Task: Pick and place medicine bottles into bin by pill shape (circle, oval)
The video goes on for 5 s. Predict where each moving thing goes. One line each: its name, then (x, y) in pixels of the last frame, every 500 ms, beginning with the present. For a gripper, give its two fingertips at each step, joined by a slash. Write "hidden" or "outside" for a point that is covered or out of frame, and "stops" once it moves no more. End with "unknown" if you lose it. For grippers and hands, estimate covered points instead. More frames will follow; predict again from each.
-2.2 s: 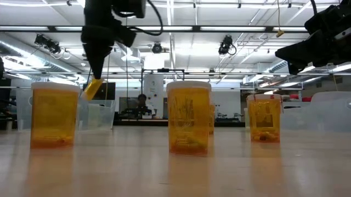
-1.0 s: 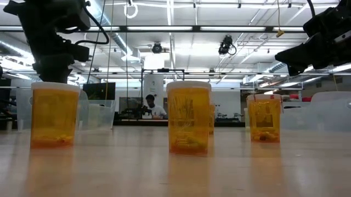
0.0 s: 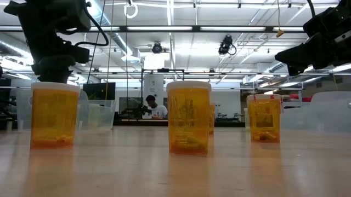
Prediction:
robot's left gripper: (63, 101)/(66, 102) (64, 102)/(67, 104) (88, 80)/(90, 81) (127, 58)/(125, 57) (133, 51)/(131, 50) (131, 47)/(127, 43) (141, 34)/(138, 30) (143, 35)/(141, 31) (137, 44)/(135, 42) (128, 55)/(126, 53) (126, 57)/(124, 55)
robot's right gripper: (277, 58)/(274, 59) (277, 58)/(274, 59) (277, 58)/(274, 59) (277, 58)/(274, 59) (277, 58)/(274, 59) (274, 36)/(272, 38) (264, 49)/(264, 51) (257, 83)/(257, 84) (246, 94)/(249, 95) (245, 103)/(249, 102) (256, 111)/(259, 110)

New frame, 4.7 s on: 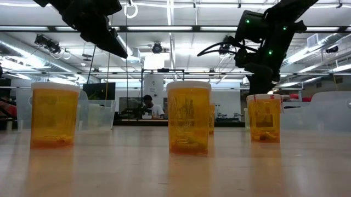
small white pill bottle: (249, 119) (249, 119) (248, 119) (244, 118) (226, 108) (211, 99) hidden hidden hidden hidden hidden
robot's left gripper: (126, 57)/(124, 55) (126, 57)/(124, 55) (125, 58)/(123, 56) (127, 56)/(125, 54) (129, 54)/(127, 50) (134, 48)/(132, 44) (126, 58)/(124, 55) (111, 71)/(108, 69) (107, 73)/(105, 71) (117, 73)/(116, 71) (130, 85)/(131, 84)
robot's right gripper: (250, 104)/(255, 104) (254, 115)/(256, 112) (249, 119)/(252, 117) (245, 117)/(246, 116) (219, 104)/(221, 104) (189, 94)/(191, 95) (167, 103)/(169, 104) (171, 114)/(173, 115) (171, 115)/(174, 115) (176, 107)/(179, 108) (197, 97)/(199, 99)

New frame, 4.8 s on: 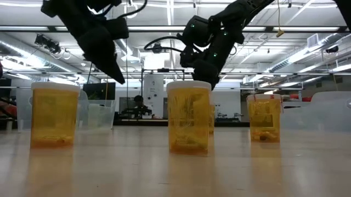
robot's left gripper: (123, 83)/(123, 82) (138, 90)/(140, 90) (151, 97)/(154, 98) (165, 106)/(167, 108) (170, 109)/(172, 111) (174, 113)/(175, 115) (174, 114)/(175, 115) (174, 114)/(175, 115) (174, 104)/(175, 104) (155, 96)/(154, 96) (133, 83)/(131, 81)
robot's right gripper: (191, 103)/(193, 104) (208, 89)/(208, 91) (216, 88)/(215, 91) (218, 73)/(215, 77) (217, 70)/(215, 74) (216, 70)/(214, 74) (216, 70)/(214, 74) (216, 70)/(214, 74) (216, 70)/(214, 74) (214, 69)/(212, 72) (213, 68)/(212, 72)

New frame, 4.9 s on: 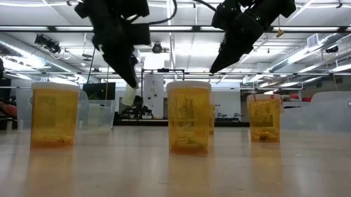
small white pill bottle: (131, 92) (109, 92) (88, 92) (78, 110) (79, 117) stops
robot's left gripper: (136, 88)/(134, 87) (112, 73)/(110, 71) (94, 86)/(92, 85) (89, 107)/(89, 108) (87, 112)/(87, 112) (90, 108)/(90, 109) (96, 93)/(95, 94) (95, 69)/(93, 65) (92, 59)/(88, 54) (99, 51)/(95, 47) (94, 54)/(90, 50)
robot's right gripper: (213, 68)/(211, 72) (212, 67)/(211, 71) (211, 66)/(209, 70) (211, 66)/(209, 70) (211, 66)/(209, 70) (211, 66)/(209, 70) (211, 66)/(209, 70) (210, 65)/(209, 70) (197, 85)/(197, 87) (194, 89)/(194, 91) (195, 88)/(194, 92)

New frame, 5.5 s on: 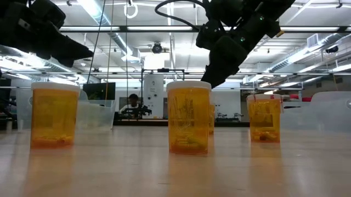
amber pill bottle with white cap: (203, 113) (203, 113) (203, 113) (203, 113) (203, 113) (222, 102) (240, 91) (258, 80) (278, 80) (293, 86) (298, 99)
robot's left gripper: (92, 55)/(88, 52) (86, 64)/(82, 62) (85, 60)/(82, 58) (84, 55)/(81, 53) stops
robot's right gripper: (198, 90)/(197, 94) (202, 100)/(200, 101) (201, 102)/(200, 103) (202, 103)/(201, 104) (204, 106)/(204, 108) (219, 88)/(218, 92) (241, 83)/(240, 87) (258, 67)/(256, 72) (278, 68)/(280, 70) (293, 83)/(297, 82) (291, 92)/(299, 92)

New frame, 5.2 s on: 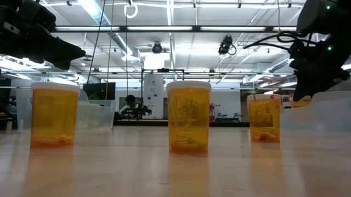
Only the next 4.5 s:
amber pill bottle with white cap: (301, 105) (303, 112) (303, 116) stops
amber pill bottle with red-marked cap: (264, 118) (264, 118) (264, 118) (264, 118) (264, 118) (264, 118) (264, 118) (265, 118) (264, 118) (267, 108)
robot's right gripper: (296, 100)/(305, 100) (298, 105)/(309, 104) (296, 105)/(308, 104) (293, 104)/(304, 103) (266, 82)/(272, 87) (278, 85)/(264, 93) (277, 87)/(256, 98) (271, 93)/(243, 95) (271, 110)/(249, 107) (266, 108)/(256, 108)

